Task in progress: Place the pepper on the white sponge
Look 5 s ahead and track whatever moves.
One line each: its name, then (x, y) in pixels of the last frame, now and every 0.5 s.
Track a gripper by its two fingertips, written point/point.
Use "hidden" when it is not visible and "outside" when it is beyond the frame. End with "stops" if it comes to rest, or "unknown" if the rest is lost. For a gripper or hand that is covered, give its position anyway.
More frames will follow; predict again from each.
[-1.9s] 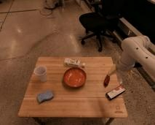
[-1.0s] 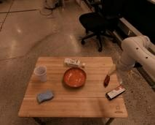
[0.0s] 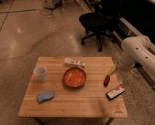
dark red pepper: (107, 81) (107, 81) (107, 81) (107, 81) (107, 81) (107, 81) (108, 80) (108, 80) (102, 86) (95, 92) (92, 95)
robot's right gripper: (126, 76)/(107, 75) (120, 72)/(102, 70) (116, 71)/(99, 70) (114, 74)/(99, 73) (114, 77)/(99, 76) (113, 79)/(100, 77) (108, 78)/(104, 78) (106, 76)/(105, 76) (99, 78)/(98, 78) (90, 86)/(90, 87) (86, 91)/(85, 92)

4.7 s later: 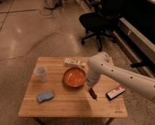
dark red pepper: (93, 94) (92, 95) (91, 96) (83, 88) (76, 83) (67, 85) (55, 92) (47, 94) (45, 92) (48, 92) (48, 93)
robot's right gripper: (87, 89)/(87, 90) (85, 91)/(85, 92) (84, 91)/(84, 91) (77, 83)/(76, 84) (72, 79)/(71, 80) (61, 82)/(61, 83) (50, 90)/(50, 91) (42, 94)/(41, 95) (39, 91)/(37, 96) (44, 84)/(38, 98) (47, 86)/(41, 100)

